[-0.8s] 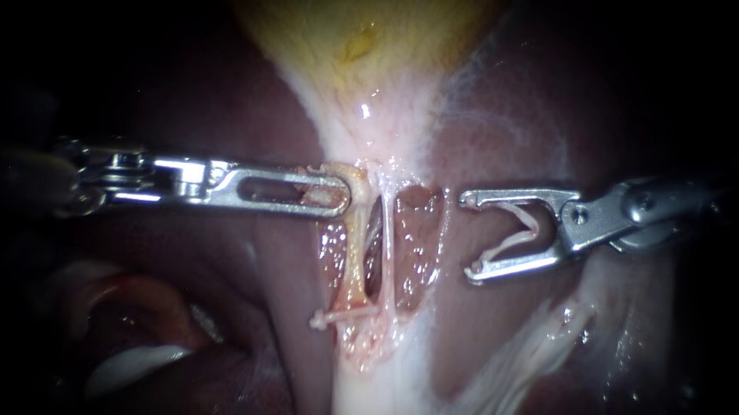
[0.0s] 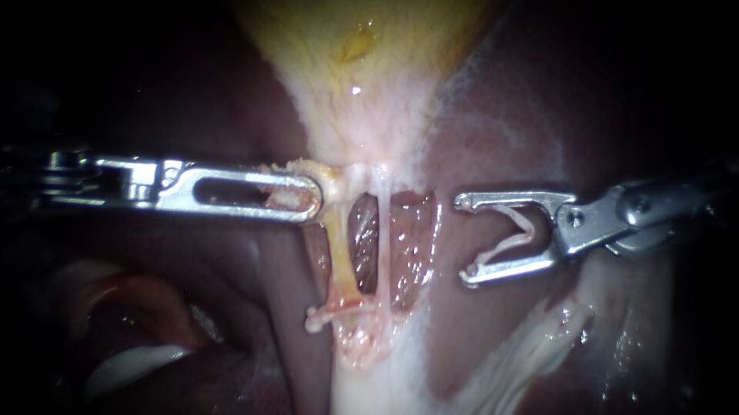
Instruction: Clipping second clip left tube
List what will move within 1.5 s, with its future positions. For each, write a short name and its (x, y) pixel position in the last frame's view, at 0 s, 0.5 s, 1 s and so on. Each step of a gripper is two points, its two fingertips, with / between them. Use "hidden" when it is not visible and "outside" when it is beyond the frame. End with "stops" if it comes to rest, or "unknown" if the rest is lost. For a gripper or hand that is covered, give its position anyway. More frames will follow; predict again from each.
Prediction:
white surgical clip: (500, 237) (408, 268) (356, 289) (338, 312)
right gripper: (456, 201)/(463, 279) (370, 236)/(373, 310) (315, 259)/(322, 330) (297, 287)/(303, 346)

